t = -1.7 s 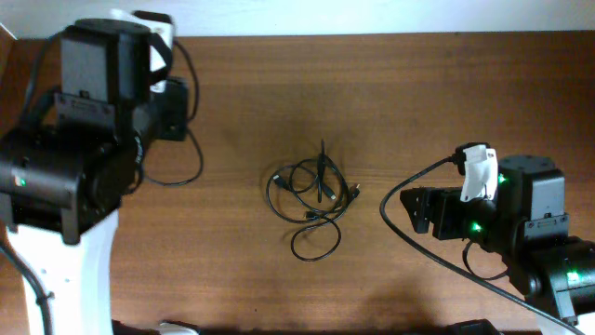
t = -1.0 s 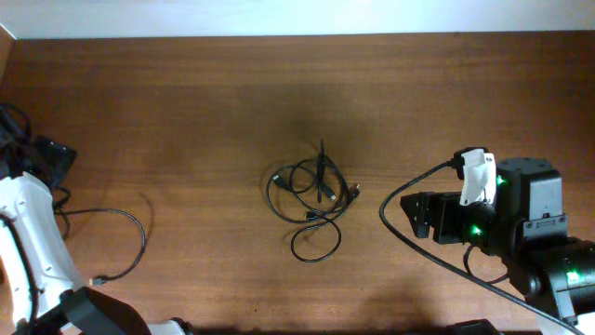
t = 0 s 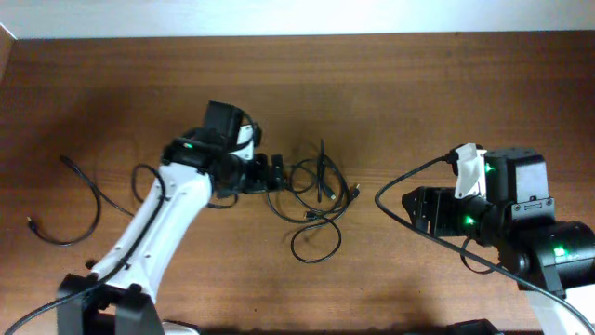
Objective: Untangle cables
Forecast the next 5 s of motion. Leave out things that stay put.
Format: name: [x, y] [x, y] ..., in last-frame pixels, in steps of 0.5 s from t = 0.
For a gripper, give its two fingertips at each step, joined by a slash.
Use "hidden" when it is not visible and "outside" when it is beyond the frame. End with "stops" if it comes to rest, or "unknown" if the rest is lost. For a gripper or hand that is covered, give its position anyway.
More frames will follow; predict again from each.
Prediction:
thick black cable: [311, 188] [334, 189] [357, 190] [374, 199] [366, 210] [361, 218] [357, 223] [367, 207] [363, 197] [358, 188] [358, 185]
thin black USB cable: [318, 212] [334, 215] [351, 218] [364, 228] [364, 236] [353, 244] [361, 231] [377, 226] [369, 221] [361, 217] [368, 223]
robot's left gripper: [246, 185]/[288, 179] [305, 207]/[305, 207] [327, 182]/[327, 182] [322, 192]/[332, 203] [315, 169]/[345, 212] [343, 205]/[343, 206] [350, 210]/[350, 210] [371, 205]/[371, 205] [364, 197]/[364, 197] [357, 209]/[357, 209] [338, 188]/[359, 236]
robot's right gripper: [405, 199]/[442, 199] [405, 200]/[442, 200] [391, 204]/[428, 199] [391, 210]/[391, 210] [384, 221]/[384, 221] [377, 229]/[378, 229] [405, 211]/[434, 210] [374, 194]/[388, 195] [365, 188]/[376, 182] [377, 173]/[383, 175] [381, 175]/[381, 175]

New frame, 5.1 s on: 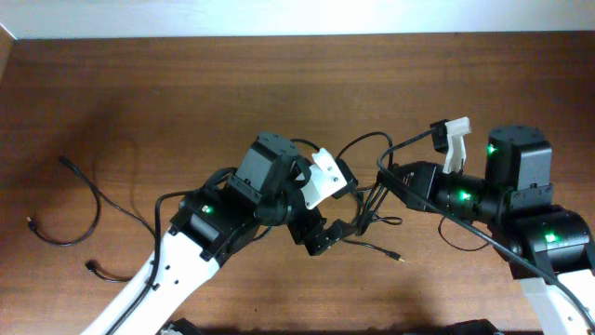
thick black cable: [359, 184] [361, 184] [360, 185] [358, 181] [351, 189] [351, 177] [337, 205] [277, 149] [297, 175] [279, 151] [257, 139]
thin black USB cable: [370, 224] [370, 224] [363, 224] [342, 214] [338, 212] [344, 213] [342, 214] [328, 194] [309, 203] [314, 199] [314, 196]
robot's left gripper: [330, 185]/[355, 231] [367, 206]/[381, 226] [377, 225]/[377, 225] [354, 191]/[354, 191] [277, 177]/[313, 181] [353, 204]/[350, 260] [385, 246]/[385, 246] [276, 100]/[276, 100] [316, 96]/[316, 96] [310, 80]/[310, 80] [225, 38]/[225, 38]
robot's right gripper: [381, 175]/[381, 175] [381, 175]/[381, 175] [383, 174]/[383, 174] [404, 181]/[404, 181] [408, 176]/[408, 176] [388, 163]/[388, 163] [381, 175]/[390, 175] [397, 179]/[438, 190] [373, 173]/[411, 181] [373, 194]/[412, 181] [345, 216]/[351, 186]

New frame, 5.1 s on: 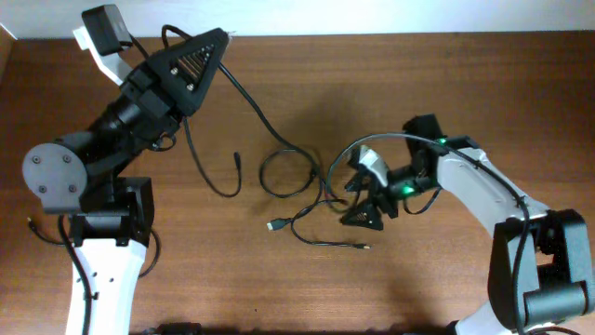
thick black cable: [253, 138] [265, 141] [197, 143] [148, 154] [104, 167] [99, 168] [95, 168] [96, 168] [99, 166] stops
thin black USB cable: [313, 195] [364, 181] [439, 187] [454, 189] [454, 191] [399, 213] [348, 223] [245, 174] [106, 135] [131, 148] [132, 149]
robot's left gripper: [224, 38]/[224, 38] [224, 57]/[224, 57] [130, 49]/[130, 49] [26, 110]/[26, 110] [62, 165]/[52, 121] [311, 170]/[331, 203] [341, 209]/[341, 209] [205, 129]/[205, 129] [53, 166]/[74, 141] [169, 161]/[208, 153] [230, 166]/[268, 177]
robot's right gripper: [341, 219]/[345, 188] [389, 176]/[389, 176] [481, 177]/[481, 177] [479, 179]/[479, 179] [478, 181]/[478, 181] [393, 193]/[393, 193] [363, 232]/[362, 229] [414, 201]/[421, 186] [422, 199]/[430, 186] [422, 200]/[431, 185] [442, 247]/[464, 226]

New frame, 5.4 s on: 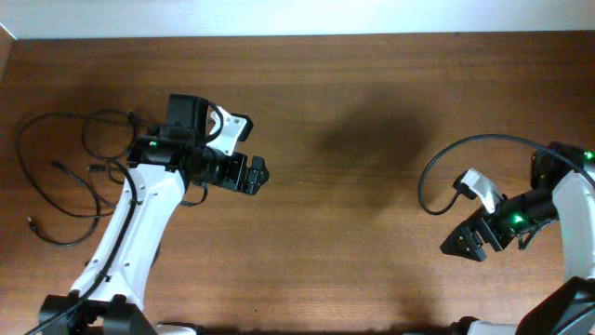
robot's left gripper: [230, 166]/[268, 177] [241, 159]/[281, 180] [223, 187]/[271, 218] [186, 202]/[234, 208] stops
robot's right gripper: [443, 248]/[465, 227] [443, 248]/[465, 227] [443, 248]/[465, 227] [443, 248]/[465, 227] [443, 248]/[465, 226] [425, 191]/[449, 163] [395, 177]/[443, 146] [406, 204]/[457, 184] [412, 210]/[462, 194] [420, 205]/[470, 197] [429, 203]/[480, 198]

